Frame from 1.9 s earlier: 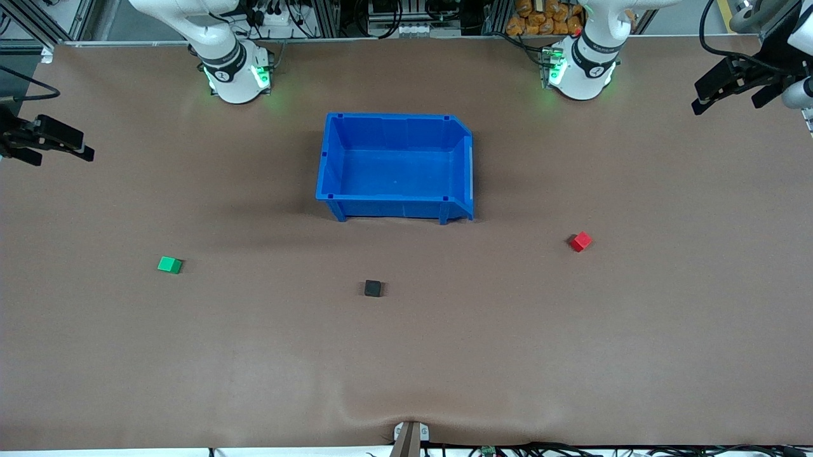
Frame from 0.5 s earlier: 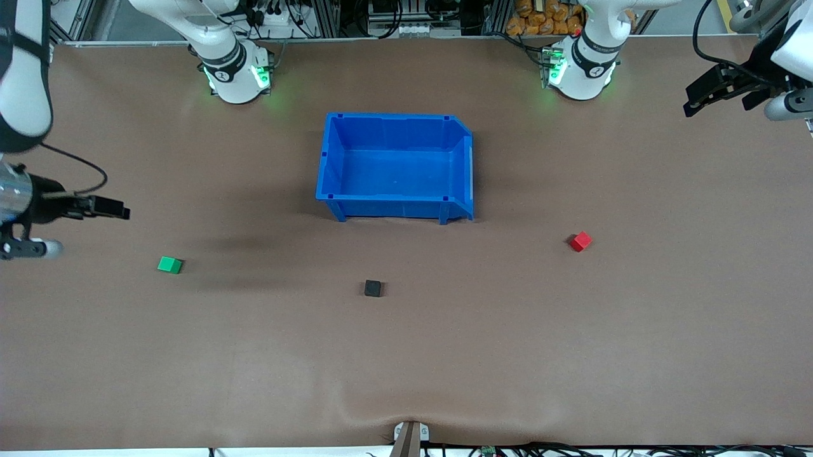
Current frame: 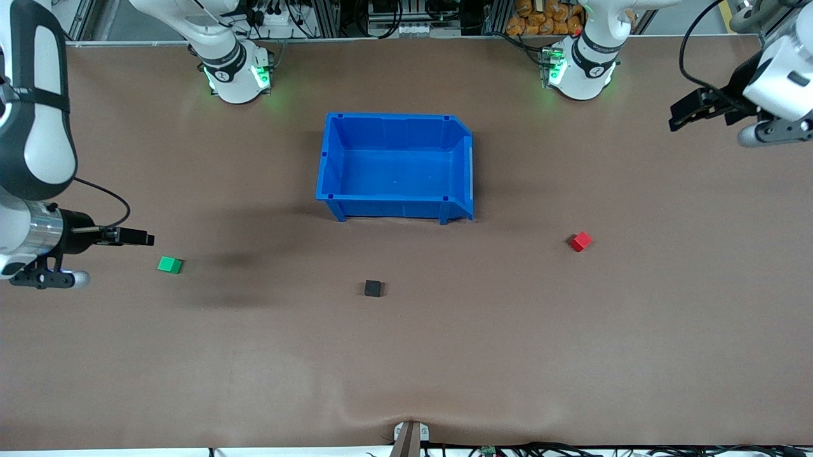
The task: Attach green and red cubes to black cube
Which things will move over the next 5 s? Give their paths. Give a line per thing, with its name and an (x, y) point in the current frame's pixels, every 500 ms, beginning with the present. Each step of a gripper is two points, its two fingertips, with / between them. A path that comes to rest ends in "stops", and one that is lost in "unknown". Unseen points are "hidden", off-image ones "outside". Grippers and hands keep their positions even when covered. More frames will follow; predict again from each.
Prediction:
green cube: (170, 265) (170, 265) (170, 265) (170, 265) (170, 265) (170, 265) (170, 265) (170, 265) (170, 268) (173, 274) (187, 273)
red cube: (581, 241) (581, 241) (581, 241) (581, 241) (581, 241) (581, 241) (581, 241) (581, 241) (571, 246) (543, 258) (495, 275)
robot's left gripper: (676, 130)/(729, 123) (640, 169)/(686, 164) (624, 207)/(662, 199) (607, 230)/(637, 213) (593, 243)/(616, 219) (588, 251)/(608, 227) (583, 255)/(602, 233) (581, 251)/(595, 235) (581, 250)/(589, 239) (548, 265)/(553, 252) (500, 283)/(503, 268)
robot's right gripper: (116, 240)/(152, 241) (114, 248)/(149, 250) (130, 259)/(162, 260) (138, 259)/(169, 260) (151, 256)/(182, 258) (152, 260)/(183, 261) (155, 259)/(186, 262) (158, 259)/(183, 261) (165, 261)/(178, 261) (165, 271)/(179, 265) (177, 273)/(187, 262)

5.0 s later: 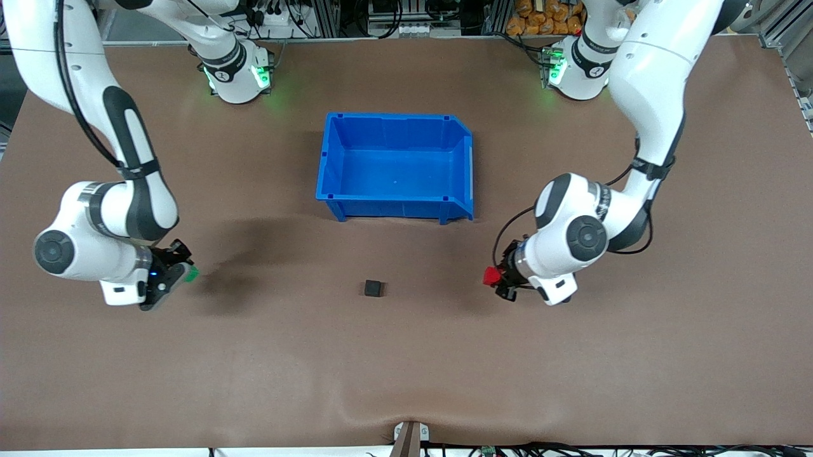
green cube: (188, 273) (219, 296) (242, 294) (254, 293) hidden hidden hidden hidden hidden hidden hidden
red cube: (493, 275) (443, 291) (410, 289) (389, 286) (388, 280) (394, 273) stops
black cube: (373, 288) (373, 288) (373, 288) (373, 286) (374, 280) (380, 273) (384, 270) (385, 269) (385, 269) hidden hidden
robot's left gripper: (498, 283)/(500, 269) (448, 296)/(448, 281) (407, 294)/(407, 279) (395, 292)/(396, 279) (388, 286)/(388, 272) (402, 276)/(402, 262) (402, 275)/(402, 258) (421, 288)/(427, 252) (490, 271)/(507, 231) (555, 230)/(580, 190) (610, 209)/(645, 176)
robot's right gripper: (179, 274)/(189, 262) (210, 300)/(217, 285) (244, 302)/(246, 287) (265, 301)/(267, 286) (300, 302)/(302, 287) (327, 301)/(328, 286) (347, 290)/(348, 276) (344, 286)/(345, 272) (359, 277)/(360, 263) (365, 276)/(367, 262) (362, 283)/(368, 252)

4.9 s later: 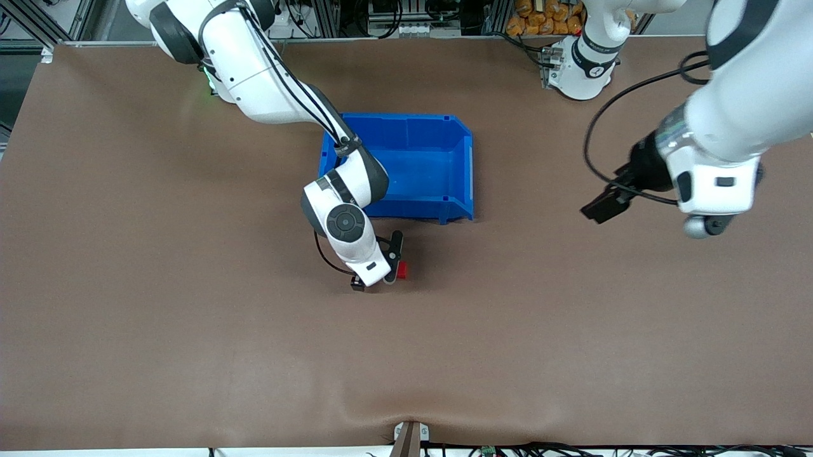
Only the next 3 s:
robot's left gripper: (592, 213)/(623, 176) (650, 193)/(694, 167) (678, 179)/(727, 162) (690, 147)/(743, 138) (701, 139)/(754, 129) stops
robot's right gripper: (363, 281)/(368, 252) (325, 295)/(337, 261) (198, 312)/(227, 276) (117, 270)/(159, 242) (55, 211)/(105, 195) (49, 164)/(97, 158) (57, 143)/(106, 142)

